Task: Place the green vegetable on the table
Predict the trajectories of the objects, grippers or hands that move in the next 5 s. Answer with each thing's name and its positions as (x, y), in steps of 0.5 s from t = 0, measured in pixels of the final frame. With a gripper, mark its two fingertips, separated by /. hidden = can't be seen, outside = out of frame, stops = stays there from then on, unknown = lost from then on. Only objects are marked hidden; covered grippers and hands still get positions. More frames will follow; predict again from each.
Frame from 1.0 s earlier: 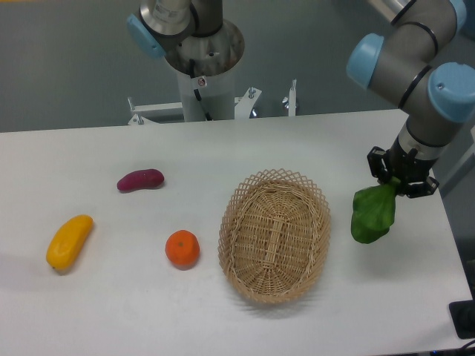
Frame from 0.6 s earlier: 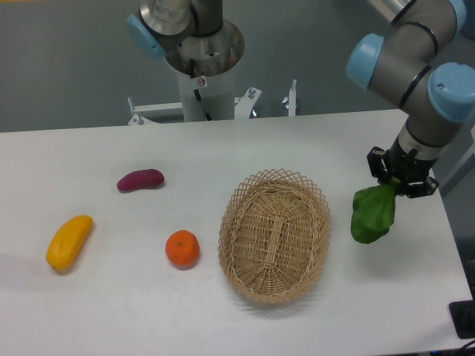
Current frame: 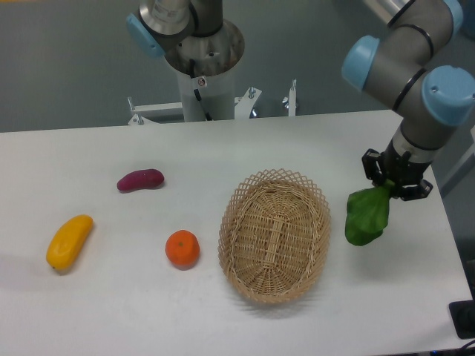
green bok choy: (372, 210) (319, 221) (225, 223) (152, 206) (124, 206) (117, 218) stops
gripper: (383, 193)/(382, 193) (335, 207)/(335, 206) (241, 213)/(240, 212) (168, 196)/(165, 192) (143, 204)/(139, 196) (140, 208)/(128, 183) (142, 214)/(126, 182) (225, 223)/(199, 196) (318, 217)/(283, 194) (374, 208)/(337, 187) (408, 198)/(371, 174)

